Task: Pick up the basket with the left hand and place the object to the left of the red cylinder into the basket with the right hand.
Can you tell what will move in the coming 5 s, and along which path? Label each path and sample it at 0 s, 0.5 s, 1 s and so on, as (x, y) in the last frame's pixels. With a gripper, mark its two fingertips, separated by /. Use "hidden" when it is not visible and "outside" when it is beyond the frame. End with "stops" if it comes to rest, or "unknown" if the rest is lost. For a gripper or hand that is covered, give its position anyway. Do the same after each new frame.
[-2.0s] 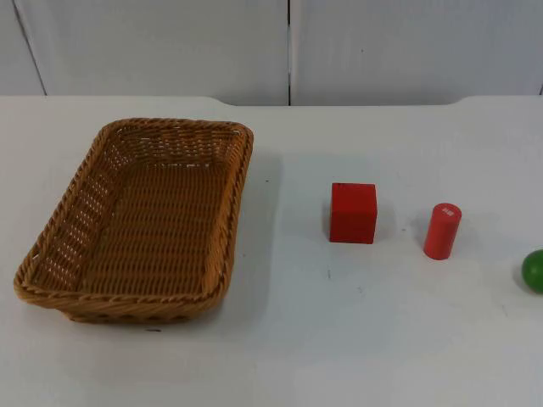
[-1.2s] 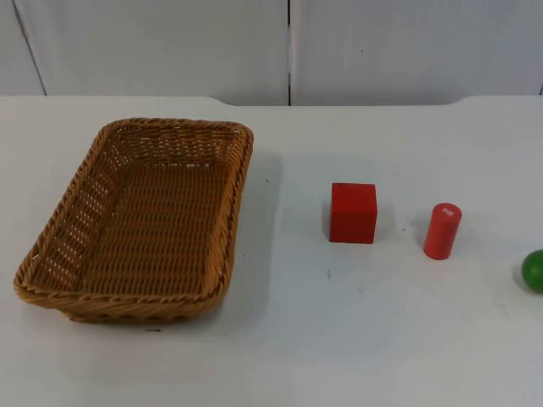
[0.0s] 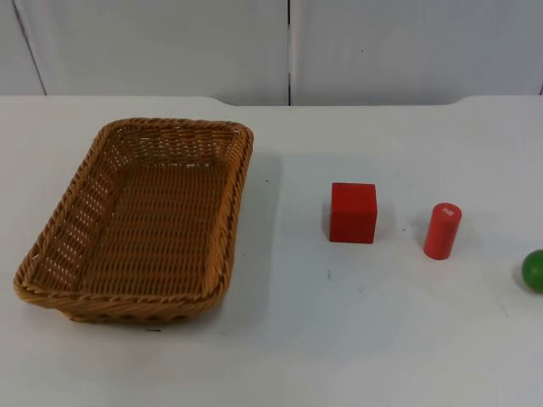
robot's left gripper: outside outside outside outside outside/(42, 69) (11, 143)/(96, 137) (48, 124)/(124, 118) (37, 178)/(107, 165) (50, 207)/(116, 196) (59, 233)/(123, 223) (67, 237)/(114, 229)

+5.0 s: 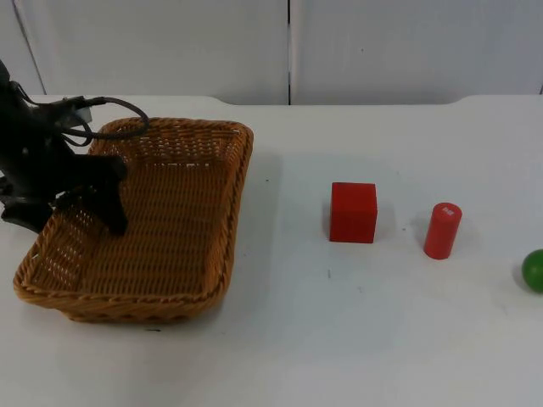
brown wicker basket: (143, 220) (143, 220) (149, 220) (145, 200) (125, 149) (106, 99) (88, 48) (85, 61) (90, 86) (99, 92) (108, 92)
robot's left gripper: (67, 237)/(114, 229) (85, 239)/(107, 234) (95, 239)/(104, 236) (92, 201)/(101, 198) (72, 155)/(81, 151) (29, 122)/(40, 117) outside outside outside/(2, 100) (11, 102)/(24, 97) (13, 102)/(25, 97)

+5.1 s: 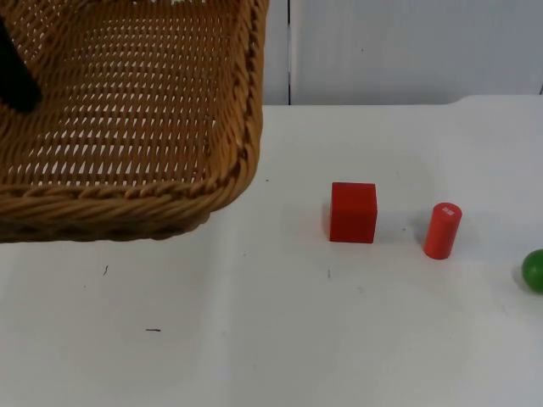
red cube: (353, 213) (353, 213) (353, 213) (353, 213) (353, 213) (353, 213) (353, 213) (353, 213) (353, 213) (353, 211) (358, 195)
robot's right gripper: outside outside outside outside (451, 105)/(504, 62) (381, 156)/(411, 116) (332, 218)/(344, 167) (333, 248)/(342, 196) (333, 265)/(341, 213) (334, 242)/(339, 210) (335, 232)/(338, 203)

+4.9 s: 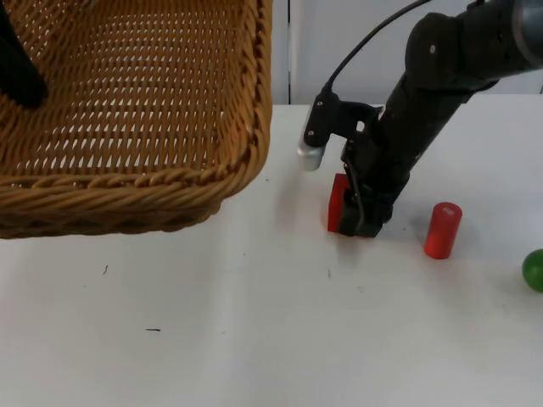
brown wicker basket: (119, 86) (119, 86) (116, 89) (117, 98) (119, 102) (119, 102) (118, 102) (118, 103) (118, 103) (118, 109) (114, 110)
red cube: (353, 205) (380, 154) (419, 92) (472, 17) hidden hidden hidden hidden (167, 4) (166, 44) (155, 50)
robot's left gripper: (20, 99)/(33, 93) (20, 99)/(33, 93) (18, 100)/(31, 95) (24, 114)/(36, 108) (25, 113)/(37, 107) (25, 112)/(37, 107) (25, 112)/(37, 107) (25, 112)/(37, 107) (25, 112)/(37, 107) (23, 113)/(35, 108) (20, 115)/(32, 110)
robot's right gripper: (333, 236)/(337, 207) (349, 186)/(353, 157) (411, 146)/(418, 119) (447, 2)/outside outside outside outside outside (115, 24)/outside (113, 66)/(158, 33) outside

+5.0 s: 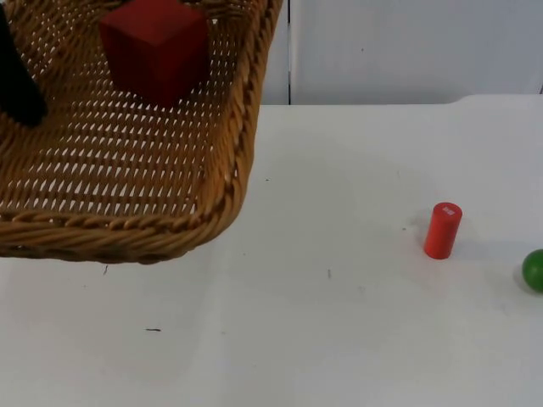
brown wicker basket: (114, 110) (114, 111) (115, 112) (114, 113) (118, 120) (137, 149) (156, 179) (177, 191) (170, 188) (184, 174) (187, 195)
red cube: (155, 50) (155, 51) (155, 52) (155, 52) (159, 60) (179, 99) (198, 138) (215, 160) (207, 161) (217, 146) (220, 166)
robot's left gripper: (20, 115)/(32, 110) (20, 115)/(32, 110) (20, 114)/(32, 110) (20, 114)/(32, 110) (20, 114)/(32, 110) (23, 116)/(34, 112) (85, 180)/(94, 177) (124, 208)/(131, 206) (118, 200)/(126, 199) (132, 190)/(139, 188) (135, 218)/(142, 216)

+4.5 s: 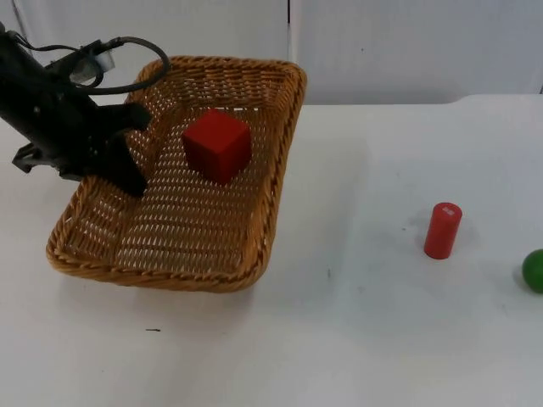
brown wicker basket: (184, 174) (187, 195) (190, 216) (192, 222) (196, 222) stops
red cube: (217, 146) (220, 166) (223, 187) (225, 192) (233, 194) (237, 195) stops
robot's left gripper: (132, 190)/(139, 188) (135, 218)/(142, 216) (145, 236)/(151, 233) (146, 238)/(153, 236) (139, 236)/(179, 216) (108, 184)/(154, 167) (72, 120)/(124, 100) (11, 150)/(74, 134) outside/(20, 63) outside outside

